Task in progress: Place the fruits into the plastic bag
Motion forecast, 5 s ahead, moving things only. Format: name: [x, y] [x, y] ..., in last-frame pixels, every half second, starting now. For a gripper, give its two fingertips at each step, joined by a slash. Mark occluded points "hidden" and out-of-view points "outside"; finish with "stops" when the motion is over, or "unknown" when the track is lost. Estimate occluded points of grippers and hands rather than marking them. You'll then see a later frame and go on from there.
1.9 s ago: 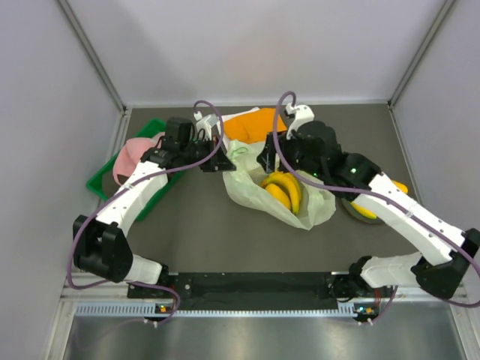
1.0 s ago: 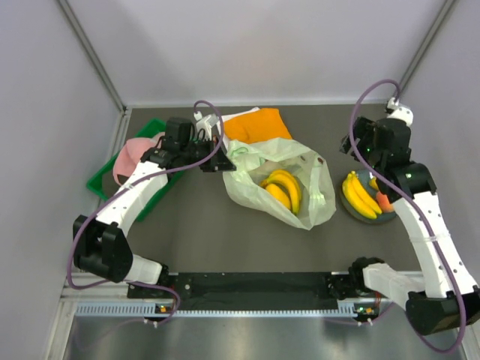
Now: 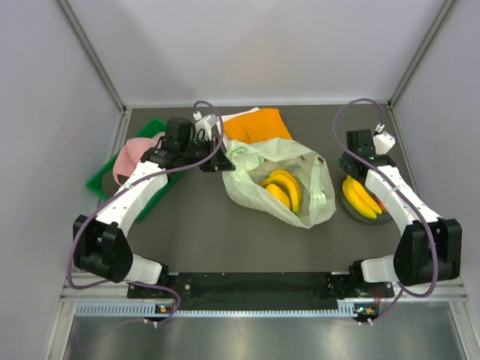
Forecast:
yellow banana bunch: [361, 197] [361, 199] [361, 199] [361, 200] [361, 200] [361, 201] [359, 201] [356, 196] [355, 188] [359, 170] [338, 136]
robot's right gripper: [346, 164]/[360, 175] [346, 170]/[358, 179] [348, 173]/[356, 179] [350, 177]/[354, 181] [351, 176]/[354, 179] [349, 178]/[353, 181] [348, 178]/[352, 180] [348, 171]/[351, 173] [350, 168]/[353, 170] [357, 149]/[361, 151] [327, 119]/[330, 119]

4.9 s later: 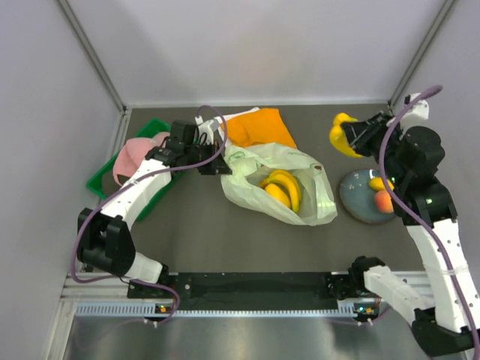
yellow banana bunch: [347, 137] [282, 129] [260, 171] [283, 179] [298, 184] [293, 181] [289, 178] [293, 177] [295, 176] stops
robot's right gripper: [344, 123]/[347, 124] [282, 121]/[286, 120] [254, 164]/[256, 162] [267, 173]/[270, 172] [289, 170]/[293, 170] [277, 167]/[281, 167] [276, 163]/[279, 163] [282, 160]/[290, 161] [271, 166]/[291, 168] [265, 160]/[286, 161] [253, 165]/[271, 162]

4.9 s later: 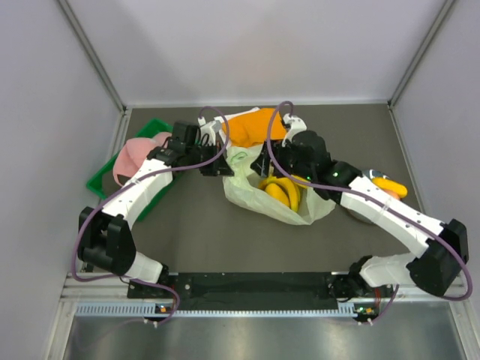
peach: [389, 199] hidden [385, 201] [385, 201] [385, 201] [385, 201] [385, 201] [384, 201] [381, 200] [377, 195] [373, 189]
robot's right gripper: [252, 165]/[270, 163] [301, 143]/[324, 144] [363, 153]/[391, 168] [373, 182]/[395, 201] [373, 184]/[394, 203] [376, 189]/[397, 207] [377, 194]/[395, 210] [378, 195]/[395, 209] [374, 196]/[391, 210] [368, 191]/[385, 205] [365, 183]/[382, 197]

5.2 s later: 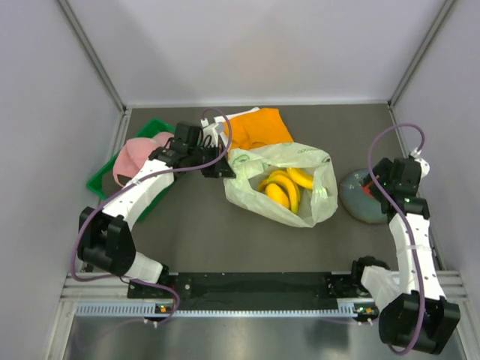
peach: [372, 186] [366, 167] [355, 151] [318, 149] [283, 159] [286, 180] [284, 177] [293, 178] [295, 181] stops
robot's right gripper: [365, 179]/[381, 194] [362, 160]/[377, 174] [348, 149]/[363, 155] [306, 152]/[321, 149] [275, 165]/[294, 159] [277, 184]/[297, 178] [270, 178]/[291, 175] [289, 175]/[310, 174] [287, 180]/[308, 179] [285, 181]/[306, 180] [279, 181]/[303, 179]

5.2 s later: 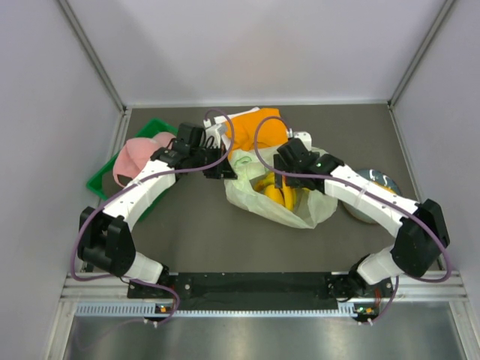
peach: [298, 182] [306, 198] [309, 210] [306, 208] stops
robot's right gripper: [280, 181]/[305, 180] [273, 175]/[298, 173] [266, 166]/[288, 162] [294, 153]/[320, 153] [339, 144]/[363, 155] [365, 166]/[377, 188] [375, 179]/[379, 200] [375, 193]/[377, 211] [379, 186]/[380, 204] stops

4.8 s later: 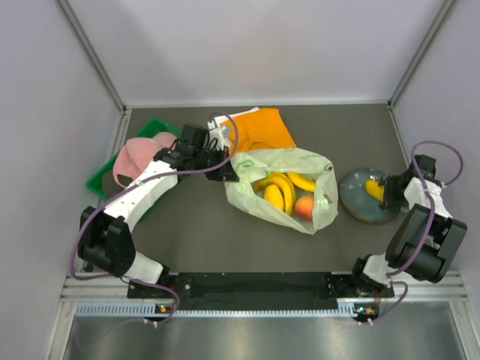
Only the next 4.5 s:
oblong yellow mango: [381, 193] [381, 194] [386, 190] [378, 168] [356, 148] [308, 154] [285, 179] hidden hidden hidden
robot's right gripper: [381, 187]/[381, 205] [380, 191]/[380, 203] [382, 187]/[382, 199] [381, 167]/[385, 179] [350, 137]/[358, 144] [296, 157]/[306, 154] [275, 182]/[285, 176] [270, 194]/[280, 188] [258, 202]/[267, 196] [256, 203]/[265, 197]

